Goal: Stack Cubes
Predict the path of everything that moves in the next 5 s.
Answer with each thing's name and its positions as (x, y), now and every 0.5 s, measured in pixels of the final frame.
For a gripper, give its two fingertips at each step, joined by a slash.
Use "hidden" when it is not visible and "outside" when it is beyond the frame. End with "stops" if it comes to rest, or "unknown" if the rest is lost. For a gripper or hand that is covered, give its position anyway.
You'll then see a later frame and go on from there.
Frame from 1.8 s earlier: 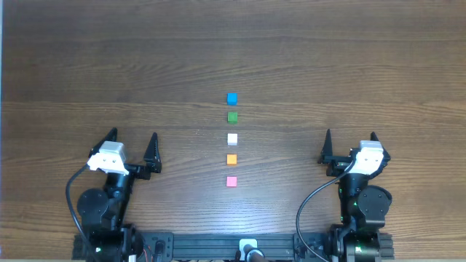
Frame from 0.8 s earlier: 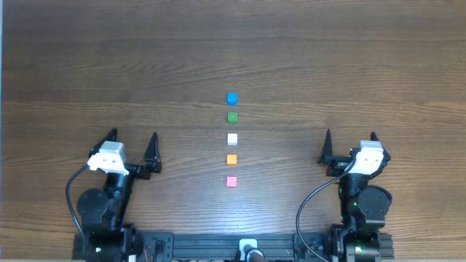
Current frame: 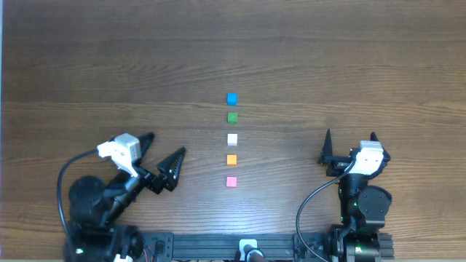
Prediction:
robot's left gripper: (153, 133)/(182, 147) (184, 158)/(213, 161) (208, 190)/(244, 188) (217, 185)/(248, 182) (217, 179)/(245, 179) (220, 182)/(241, 183) (225, 183)/(238, 184) (230, 182)/(237, 183) (230, 181)/(238, 182) (233, 142)/(241, 142) (228, 139)/(235, 138)

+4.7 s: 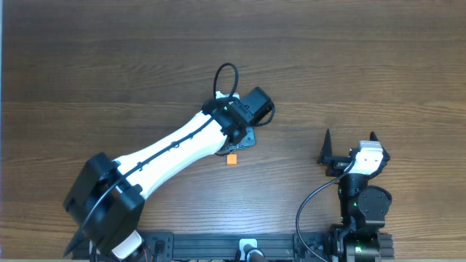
robot's left gripper: (231, 139)/(238, 138) (229, 139)/(236, 138) (229, 138)/(236, 137) (230, 138)/(237, 137) (231, 137)/(238, 136) (230, 138)/(237, 137) (220, 139)/(248, 136) (221, 153)/(254, 152) (224, 160)/(252, 159) (222, 162)/(247, 160) (226, 163)/(243, 161)

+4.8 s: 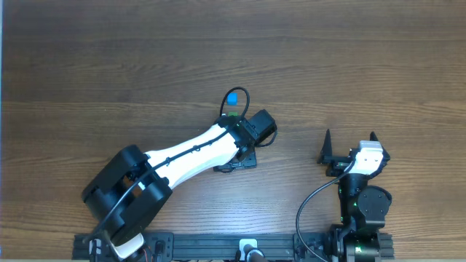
robot's left gripper: (225, 162)/(245, 161) (226, 165)/(239, 164) (229, 164)/(236, 164) (234, 142)/(241, 141) (231, 131)/(239, 131) (232, 135)/(239, 134) (232, 138)/(239, 137) (232, 138)/(239, 137) (231, 139)/(238, 139) (230, 138)/(237, 137) (226, 137)/(244, 135)

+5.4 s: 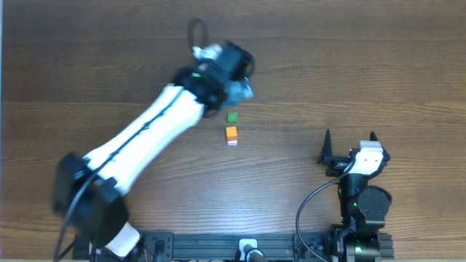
robot's left gripper: (210, 97)/(244, 87) (130, 50)/(166, 38) (71, 92)/(113, 86) (103, 120)/(144, 125) (124, 128)/(160, 136) stops
robot's right gripper: (328, 133)/(368, 135) (328, 133)/(368, 135) (328, 133)/(368, 135) (328, 133)/(368, 135) (328, 133)/(368, 135) (328, 133)/(368, 135) (326, 129)/(365, 130) (310, 90)/(347, 89) (236, 90)/(272, 85) (216, 108)/(250, 111) (217, 116)/(246, 117)

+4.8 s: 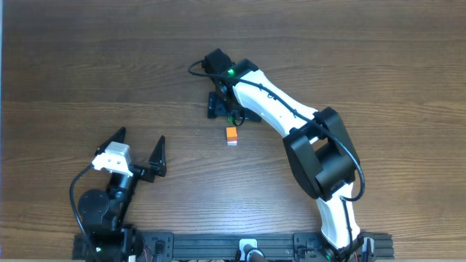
robot's right gripper: (217, 115)/(248, 117) (218, 117)/(243, 117) (224, 118)/(236, 118) (228, 118)/(232, 118) (230, 97)/(235, 97) (233, 115)/(238, 115) (226, 125)/(231, 124) (225, 128)/(230, 128) stops

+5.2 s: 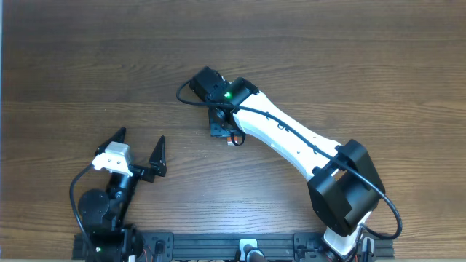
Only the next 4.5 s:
robot's right gripper: (227, 129)/(231, 129) (227, 130)/(235, 129) (225, 130)/(237, 129) (221, 117)/(248, 114) (219, 104)/(244, 102) (220, 101)/(241, 100) (225, 102)/(235, 102) (228, 102)/(232, 102) (230, 97)/(233, 97) (233, 102)/(238, 101)

